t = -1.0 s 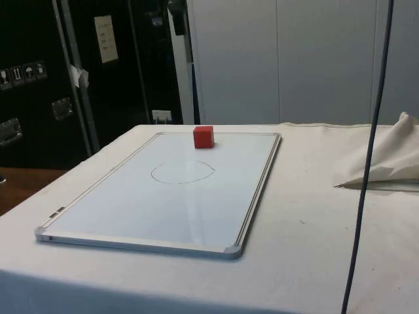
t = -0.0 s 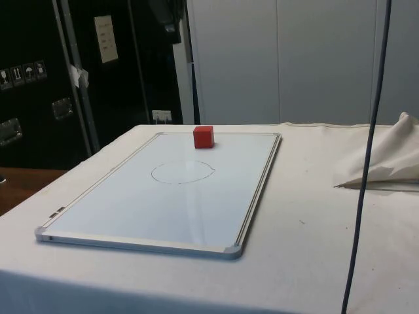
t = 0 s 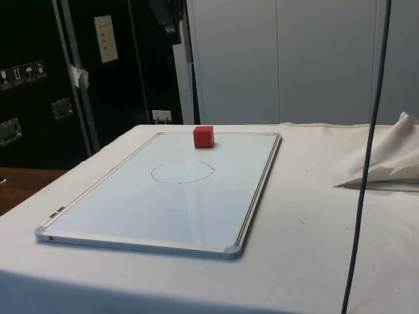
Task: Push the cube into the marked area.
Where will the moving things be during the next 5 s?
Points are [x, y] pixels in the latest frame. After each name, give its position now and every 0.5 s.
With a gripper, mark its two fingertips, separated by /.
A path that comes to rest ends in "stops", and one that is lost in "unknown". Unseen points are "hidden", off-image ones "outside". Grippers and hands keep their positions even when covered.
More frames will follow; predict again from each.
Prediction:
red cube: [204, 137] [204, 137] [204, 137] [204, 137] [204, 137] [204, 137] [204, 137] [204, 137] [203, 138] [199, 140] [195, 143]
black gripper: [175, 44]/[176, 43] [175, 59]/[176, 58] [186, 76]/[187, 75] [195, 88]/[197, 87] [199, 101]/[200, 101] [202, 110]/[203, 110] [206, 116]/[207, 115] [210, 127]/[211, 126] [211, 131]/[212, 130] [206, 134]/[207, 133] [198, 139]/[199, 138]

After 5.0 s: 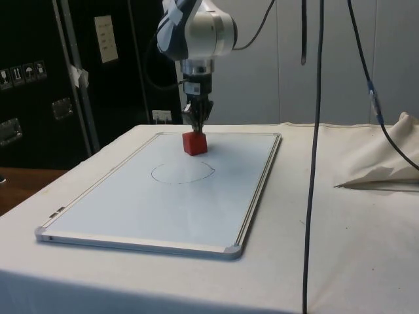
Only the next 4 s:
red cube: [195, 143] [193, 148] [194, 150] [187, 155] [177, 162] [173, 164] stops
black gripper: [198, 139]/[199, 138] [193, 143]/[194, 143] [198, 145]/[200, 145] [194, 147]/[196, 147] [185, 154]/[186, 153] [179, 152]/[180, 151] [173, 139]/[174, 138] [172, 130]/[173, 129] [168, 118]/[170, 118]

